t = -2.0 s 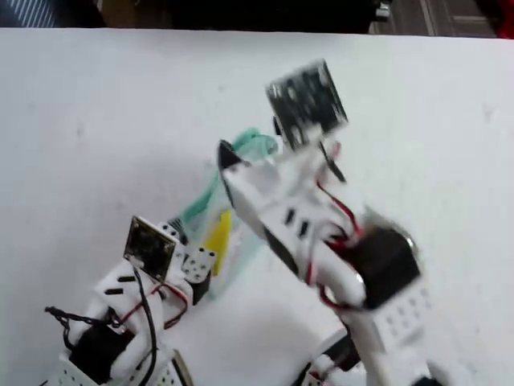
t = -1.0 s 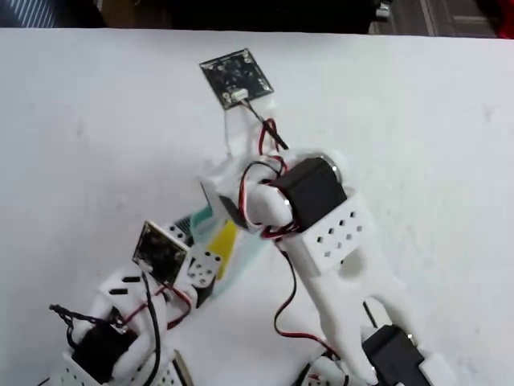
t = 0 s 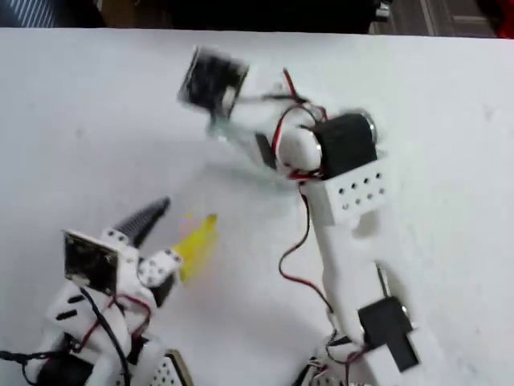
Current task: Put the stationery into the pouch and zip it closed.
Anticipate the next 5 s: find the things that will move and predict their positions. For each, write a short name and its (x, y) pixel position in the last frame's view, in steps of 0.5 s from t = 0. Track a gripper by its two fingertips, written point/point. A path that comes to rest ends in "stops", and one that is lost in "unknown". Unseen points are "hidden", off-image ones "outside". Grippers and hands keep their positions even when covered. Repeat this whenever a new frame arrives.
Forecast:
clear zip pouch with mint trim: (241, 185) (260, 198) (280, 210) (296, 221) (296, 223) (296, 225) (291, 233) (283, 246) (269, 227) (256, 207) (247, 195)
left gripper: (169, 199)/(215, 215) (191, 205)/(229, 221) (212, 211)/(242, 227) (228, 216)/(252, 235) (221, 221)/(247, 249) (215, 224)/(243, 261) (240, 220)/(267, 256) (259, 246)/(271, 263) (244, 230)/(255, 242) (229, 213)/(240, 221) (219, 203)/(230, 208)
right gripper: (265, 163)/(270, 155) (268, 191)/(272, 183) (271, 220)/(273, 210) (273, 242)/(275, 233) (273, 244)/(274, 235) (272, 246)/(274, 236) (266, 253)/(267, 243) (257, 261)/(258, 251) (246, 247)/(256, 228) (234, 233)/(255, 205) (223, 222)/(248, 195)

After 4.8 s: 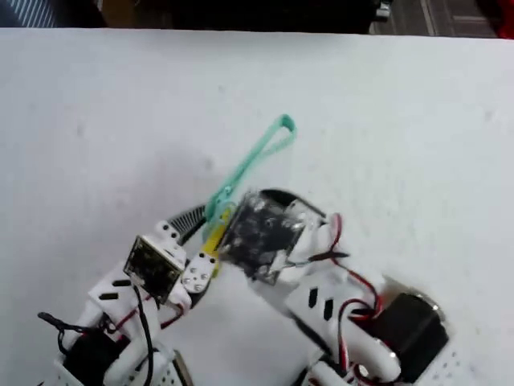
clear zip pouch with mint trim: (247, 195) (246, 194) (246, 193) (247, 195) (251, 197) (248, 198) (249, 198) (251, 193) (251, 188) (250, 181) (231, 164)
left gripper: (220, 203)/(230, 208) (218, 203)/(229, 208) (218, 202)/(228, 207) (221, 200)/(231, 206) (228, 200)/(241, 207) (228, 203)/(242, 206) (226, 203)/(241, 205) (226, 203)/(240, 206) (224, 201)/(238, 205) (220, 196)/(234, 199) (204, 178)/(218, 181)
right gripper: (227, 224)/(254, 191) (217, 219)/(239, 199) (223, 198)/(233, 190) (231, 192)/(238, 187) (244, 173)/(251, 168) (260, 147)/(266, 142) (272, 133)/(279, 129) (300, 105)/(307, 100) (305, 83)/(312, 79) (327, 88)/(358, 75) (358, 139)/(411, 121)

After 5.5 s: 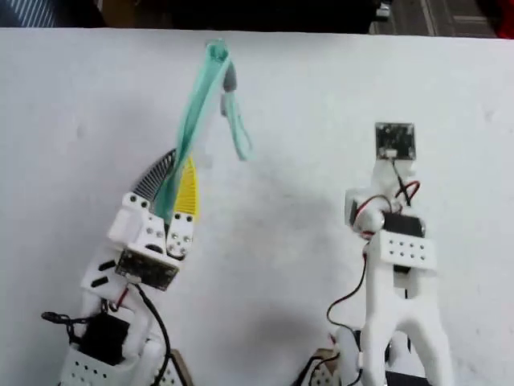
clear zip pouch with mint trim: (191, 133) (214, 160) (238, 188) (261, 216) (259, 226) (258, 236) (254, 232) (250, 218) (245, 207) (241, 204) (241, 204)
left gripper: (178, 148)/(190, 154) (226, 175)/(237, 182) (275, 203)/(284, 211) (323, 230)/(332, 240) (251, 222)/(259, 230) (178, 214)/(187, 220) (155, 203)/(164, 207) (165, 190)/(174, 194) (173, 180)/(182, 184) (163, 169)/(172, 172) (125, 117)/(135, 118)
right gripper: (372, 201)/(396, 202) (377, 208)/(399, 210) (383, 215)/(402, 217) (389, 222)/(405, 225) (384, 224)/(398, 227) (379, 227)/(391, 229) (365, 215)/(375, 217) (345, 195)/(354, 195) (329, 177)/(338, 176) (343, 169)/(352, 168) (392, 177)/(401, 177)

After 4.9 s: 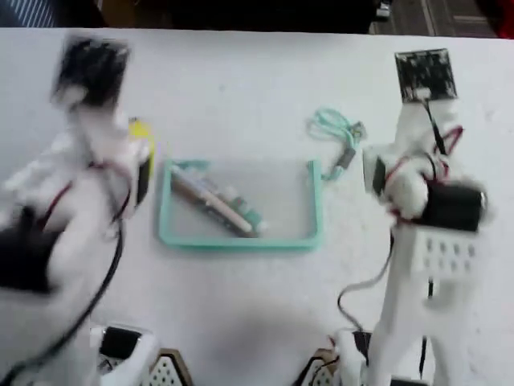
left gripper: (125, 117)/(135, 118) outside (64, 272)/(69, 274) (123, 211)/(127, 214) (152, 217)/(157, 219) (159, 243)/(165, 246) (159, 258)/(165, 261) stops
right gripper: (390, 153)/(399, 153) (401, 275)/(411, 273) (382, 285)/(391, 282) (341, 215)/(348, 214) (320, 205)/(326, 203) (315, 237)/(321, 235) (313, 261)/(320, 258) stops

